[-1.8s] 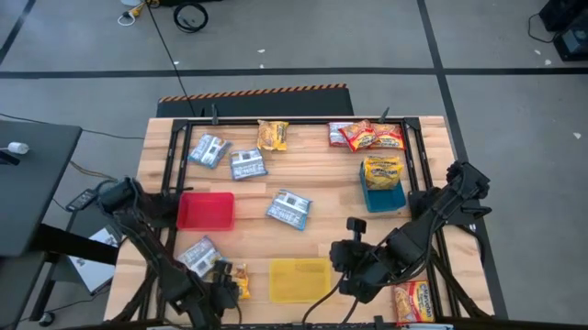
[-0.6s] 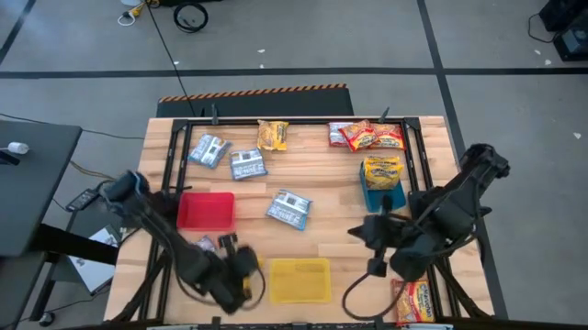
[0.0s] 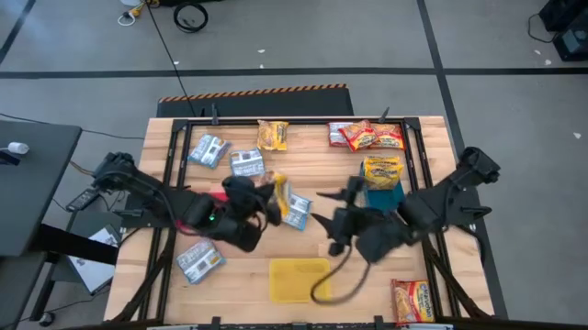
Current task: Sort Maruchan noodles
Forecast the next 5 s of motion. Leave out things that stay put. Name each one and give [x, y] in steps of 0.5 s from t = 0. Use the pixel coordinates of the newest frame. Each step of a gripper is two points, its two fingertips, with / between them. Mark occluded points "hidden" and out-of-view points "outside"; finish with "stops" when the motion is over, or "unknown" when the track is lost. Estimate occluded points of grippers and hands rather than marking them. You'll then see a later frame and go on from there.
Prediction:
yellow Maruchan noodle packet: [277, 192] [286, 166] [288, 159] [288, 158] [294, 171] [344, 190] [388, 188] [397, 182] [393, 178] [390, 178] [389, 181]
robot's left gripper: [275, 183]/[275, 183] [280, 154]/[280, 155] [286, 150]/[286, 150] [291, 153]/[292, 154] [290, 158]/[294, 161] [261, 165]/[265, 177] [260, 179]/[264, 191] [260, 178]/[264, 190] [262, 177]/[266, 189] [268, 181]/[272, 193] [268, 177]/[273, 188]
robot's right gripper: [311, 212]/[316, 192] [295, 185]/[308, 155] [287, 175]/[301, 155] [285, 179]/[296, 164] [289, 184]/[293, 176] [366, 192]/[363, 183] [399, 192]/[395, 185] [404, 186]/[400, 179] [401, 176]/[398, 170] [387, 193]/[386, 187] [396, 183]/[395, 177]

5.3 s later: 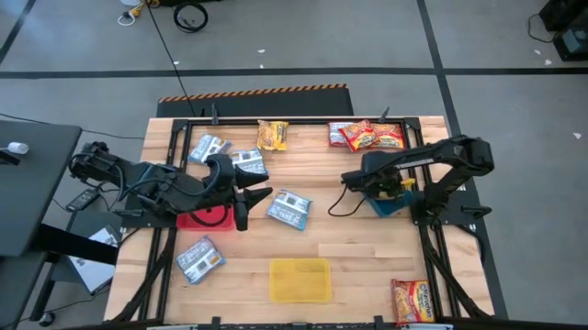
yellow Maruchan noodle packet: [393, 186] [372, 186] [367, 186] [365, 182] [363, 181] stops
teal plastic tray: [383, 192] [369, 189] [366, 189] [363, 184] stops
robot's left gripper: [269, 177]/[274, 188] [269, 177]/[274, 189] [269, 178]/[274, 189] [269, 179]/[274, 191] [271, 184]/[274, 196] [271, 185]/[274, 197] [270, 187]/[274, 200] [268, 196]/[270, 209] [267, 186]/[272, 197] [270, 164]/[279, 168] [284, 143]/[291, 154]
robot's right gripper: [400, 187]/[398, 181] [367, 200]/[363, 191] [370, 202]/[370, 192] [368, 185]/[367, 184] [362, 184]/[361, 183] [365, 199]/[369, 193] [364, 202]/[364, 202] [365, 186]/[366, 186] [369, 185]/[370, 185] [357, 174]/[362, 171] [356, 177]/[364, 169]

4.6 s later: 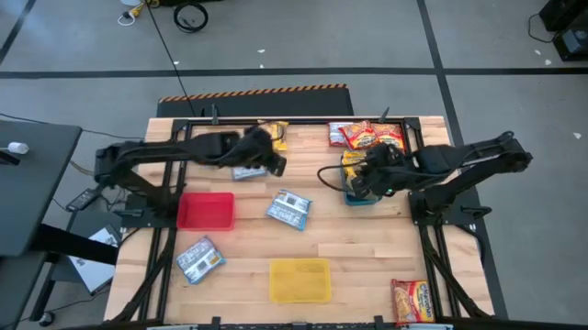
yellow Maruchan noodle packet: [272, 136] [272, 135] [273, 135] [278, 142] [286, 154] [294, 166] [295, 176] [295, 184] [291, 179] [304, 173] [361, 183]
robot's left gripper: [270, 157]/[280, 161] [282, 142]/[288, 154] [275, 142]/[279, 154] [273, 145]/[275, 150] [274, 148]/[274, 148] [287, 162]/[287, 162] [288, 168]/[288, 168] [288, 187]/[288, 187] [284, 183]/[285, 185] [281, 181]/[284, 195] [268, 152]/[274, 170]
robot's right gripper: [355, 172]/[361, 168] [356, 179]/[364, 171] [358, 188]/[365, 180] [357, 184]/[365, 177] [349, 191]/[354, 180] [319, 191]/[326, 192] [305, 185]/[308, 198] [296, 172]/[293, 189] [295, 172]/[293, 182] [298, 160]/[299, 163] [364, 177]/[366, 168]

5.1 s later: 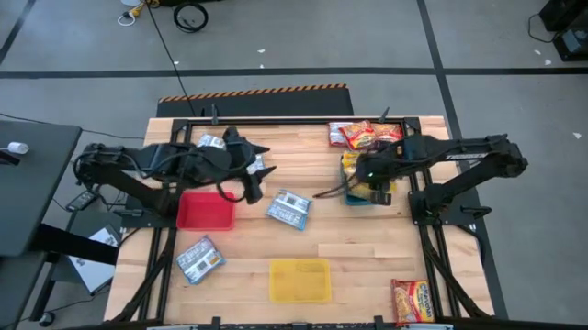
yellow Maruchan noodle packet: [362, 177] [362, 175] [365, 171] [369, 170] [372, 170] [367, 171] [388, 189] [397, 203] [398, 207] stops
yellow Maruchan noodle packet: [372, 185] [373, 186] [384, 181] [384, 180] [378, 183] [370, 188] [394, 204] [402, 216] [402, 220] stops
yellow Maruchan noodle packet: [362, 166] [362, 165] hidden hidden [368, 162] hidden hidden [395, 190] [395, 193] stops
yellow Maruchan noodle packet: [361, 158] [361, 158] hidden hidden hidden hidden hidden [394, 182] [393, 184] hidden hidden
teal plastic tray: [361, 182] [361, 182] [366, 179] [368, 178] [368, 177] [365, 178] [386, 194] [394, 206] stops
robot's left gripper: [269, 149]/[276, 165] [269, 137]/[278, 151] [265, 123]/[275, 136] [262, 112]/[273, 124] [263, 112]/[273, 125] [264, 116]/[273, 128] [270, 114]/[279, 127] [271, 113]/[280, 126] [270, 119]/[278, 133] [267, 134]/[274, 145] [244, 166]/[247, 180]
robot's right gripper: [370, 183]/[370, 173] [368, 198]/[364, 190] [377, 188]/[374, 180] [385, 189]/[382, 181] [376, 196]/[373, 188] [358, 202]/[358, 191] [390, 220]/[391, 208] [403, 231]/[401, 217] [401, 225]/[396, 205] [354, 219]/[351, 198] [318, 235]/[316, 213]

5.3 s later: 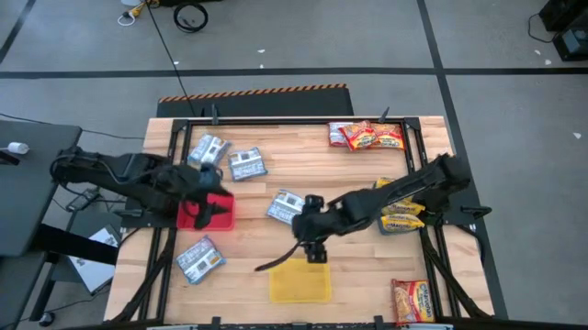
blue noodle packet: [289, 209] [289, 209] [289, 209] [284, 202] [289, 229] [292, 265] [295, 275] [308, 277] [312, 273] [311, 280] [312, 287]
robot's left gripper: [232, 197]/[232, 211] [216, 222]/[215, 237] [216, 213]/[218, 228] [224, 191]/[229, 205] [228, 184]/[234, 197] [252, 217]/[253, 233] [255, 233]/[256, 249] [254, 241]/[254, 258] [266, 255]/[268, 270] [285, 258]/[287, 273] [284, 262]/[287, 276]
robot's right gripper: [300, 246]/[300, 223] [285, 233]/[286, 214] [285, 221]/[287, 210] [284, 206]/[285, 206] [284, 226]/[284, 226] [300, 277]/[300, 277] [296, 279]/[296, 279] [314, 273]/[315, 273] [316, 272]/[316, 272] [314, 280]/[314, 280] [314, 291]/[314, 291]

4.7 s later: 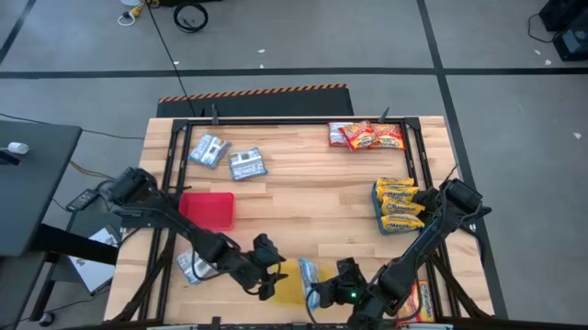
blue noodle packet: [311, 284] [313, 288] [310, 283] [297, 279] [291, 274] [286, 272] [274, 271] [277, 258] [281, 254] [285, 255] [289, 256]
yellow plastic tray: [303, 281] [302, 284] [297, 280] [288, 278] [280, 278] [280, 278] [284, 279] [292, 271] [296, 259] [297, 258] [302, 256]
robot's left gripper: [286, 261]/[288, 276] [283, 264]/[286, 278] [272, 250]/[278, 262] [268, 247]/[275, 258] [263, 241]/[272, 251] [236, 234]/[244, 246] [249, 267]/[251, 282] [261, 277]/[263, 292] [267, 271]/[268, 287] [252, 248]/[256, 263] [278, 260]/[280, 275]
robot's right gripper: [312, 285]/[312, 285] [317, 295]/[317, 295] [316, 289]/[316, 289] [299, 279]/[299, 279] [291, 268]/[291, 268] [289, 260]/[289, 260] [275, 266]/[275, 266] [281, 257]/[281, 257] [279, 255]/[281, 254] [297, 267]/[299, 259] [296, 268]/[296, 260]

